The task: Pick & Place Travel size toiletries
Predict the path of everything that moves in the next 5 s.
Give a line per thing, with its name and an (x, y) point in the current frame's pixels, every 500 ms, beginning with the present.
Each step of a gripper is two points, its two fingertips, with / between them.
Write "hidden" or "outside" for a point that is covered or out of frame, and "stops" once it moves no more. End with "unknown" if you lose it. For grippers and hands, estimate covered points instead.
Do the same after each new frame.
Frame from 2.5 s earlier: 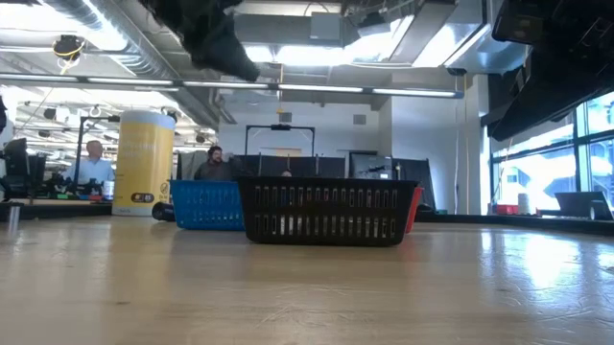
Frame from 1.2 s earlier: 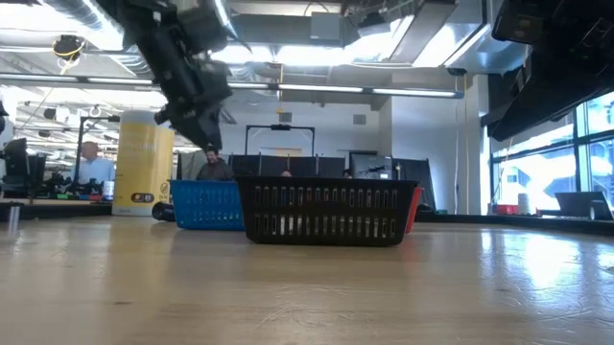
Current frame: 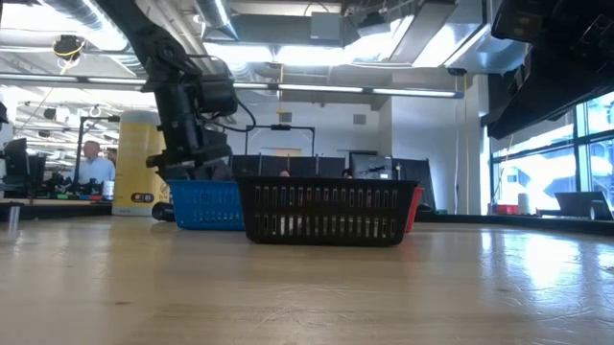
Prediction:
dark toiletry bottle: (175, 213) (175, 213) (175, 213) (175, 213) (175, 213) (174, 213) (171, 205) (172, 182) (191, 143) (220, 90) (249, 37)
robot's left gripper: (188, 202)/(206, 202) (185, 202)/(204, 203) (183, 204)/(201, 203) (182, 217)/(199, 220) (183, 219)/(199, 221) (184, 220)/(198, 222) (180, 216)/(192, 217) (186, 190)/(199, 188) (203, 155)/(214, 145) (250, 91)/(253, 68) (275, 25)/outside
robot's right gripper: (494, 136)/(494, 136) (494, 136)/(494, 136) (494, 135)/(494, 136) (493, 135)/(493, 135) (494, 135)/(493, 135) (494, 135)/(493, 135) (493, 135)/(493, 135) (493, 134)/(492, 134) (493, 134)/(492, 134) (490, 129)/(489, 130) (432, 11)/(432, 11)

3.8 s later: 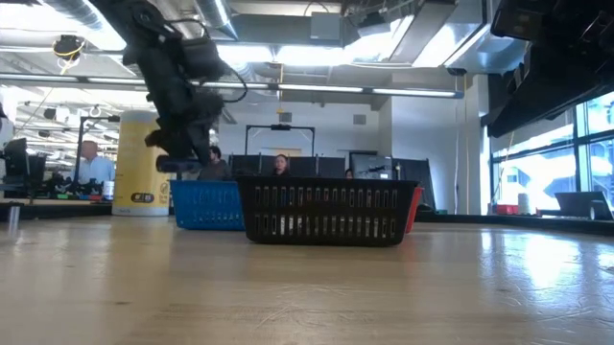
dark toiletry bottle: (179, 164) (209, 111) (238, 58) (267, 15) (296, 8) (321, 11) (346, 14) (351, 16) (354, 39) (357, 67) (335, 114)
robot's left gripper: (195, 172)/(207, 166) (233, 116)/(239, 98) (265, 50)/(261, 19) (293, 26)/outside (331, 14)/outside (386, 11)/outside (387, 18)/outside (388, 18)/outside (382, 21)/outside (357, 42)/outside (311, 35)/(321, 10)
robot's right gripper: (493, 134)/(492, 134) (493, 133)/(492, 134) (460, 79)/(459, 80) outside outside/(394, 6) outside outside outside outside (396, 41)/(396, 42) (361, 94)/(361, 94)

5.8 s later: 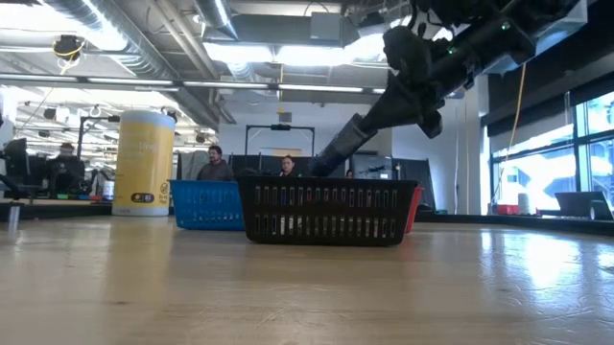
dark toiletry bottle: (341, 149) (332, 189) (334, 193) (334, 197) hidden hidden hidden hidden hidden hidden hidden
robot's right gripper: (359, 128)/(359, 128) (357, 169)/(357, 169) (360, 174)/(363, 177) (357, 170)/(364, 176) (355, 125)/(362, 136) (369, 85)/(369, 91) (403, 51)/(402, 52) outside (479, 49)/(479, 49) (546, 115)/(543, 116) outside

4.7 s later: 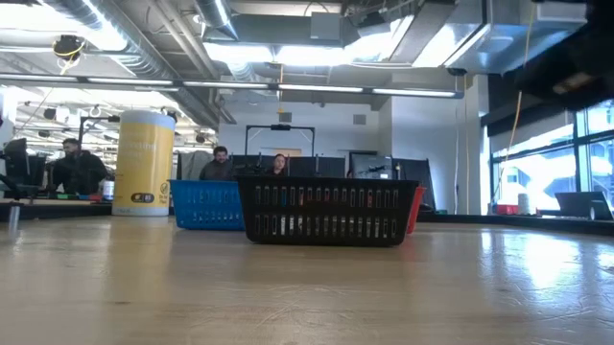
black comb in clear wrapper: hidden hidden hidden hidden hidden hidden hidden (602, 211) (596, 208) (572, 202) (529, 199)
robot's left gripper: outside outside outside outside outside outside outside (281, 7)/outside (291, 65)/(286, 20) (361, 95)/(379, 35) (380, 165)/(412, 133)
robot's right gripper: outside outside outside/(567, 215) outside/(592, 279) outside outside outside (571, 169)/(571, 169) (548, 163)/(548, 163) (506, 142)/(506, 142) (445, 124)/(445, 124)

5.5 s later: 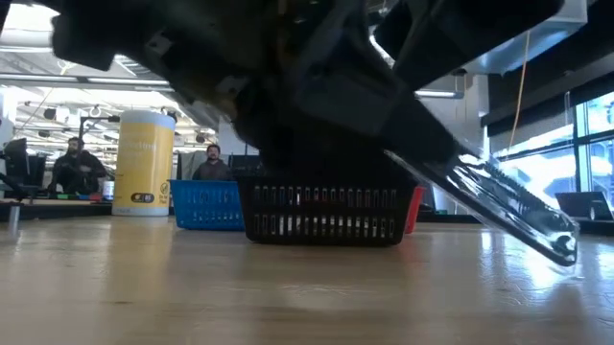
black comb in clear wrapper: (482, 196) (483, 196) (513, 185) (528, 121) (459, 46) (372, 51) (338, 63) (324, 44) (286, 70) (250, 128) (235, 163)
robot's left gripper: (409, 181)/(450, 155) (434, 157)/(451, 142) (458, 132)/(459, 131) (463, 125)/(463, 124) outside (337, 36)/(338, 35) (326, 42)/(326, 42) (322, 42)/(323, 41) (259, 59)/(259, 58) (223, 119)/(224, 118) (208, 152)/(208, 151)
robot's right gripper: (394, 92)/(394, 92) (391, 91)/(391, 91) (407, 81)/(400, 87) outside/(416, 26) outside/(480, 17) (507, 57)/(506, 58) (546, 56)/(546, 56) (546, 55)/(546, 55) (543, 57)/(542, 57) stops

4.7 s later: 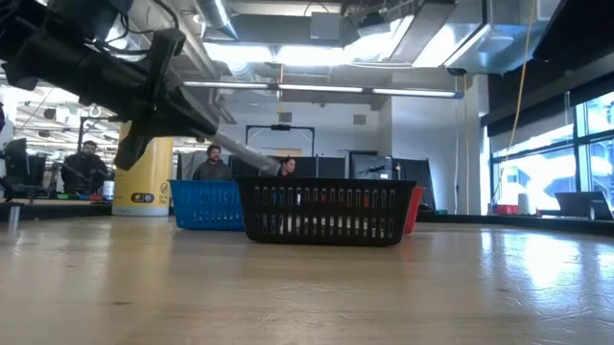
black comb in clear wrapper: (240, 151) (233, 167) hidden hidden hidden hidden hidden hidden hidden hidden hidden
robot's left gripper: (216, 133)/(217, 132) (210, 151)/(212, 147) (208, 159)/(215, 145) (236, 115)/(239, 98) (237, 121)/(241, 110) (237, 121)/(240, 112) (237, 122)/(240, 112) (238, 120)/(240, 110) (255, 99)/(258, 94) (272, 124)/(278, 120) (274, 149)/(282, 144)
robot's right gripper: (540, 57)/(540, 57) (537, 56)/(537, 56) (533, 57)/(533, 57) (532, 55)/(532, 55) (474, 52)/(474, 53) (413, 56)/(413, 56) outside (334, 2)/(334, 3) (382, 33)/(382, 34) (427, 66)/(427, 66) (511, 108)/(511, 108)

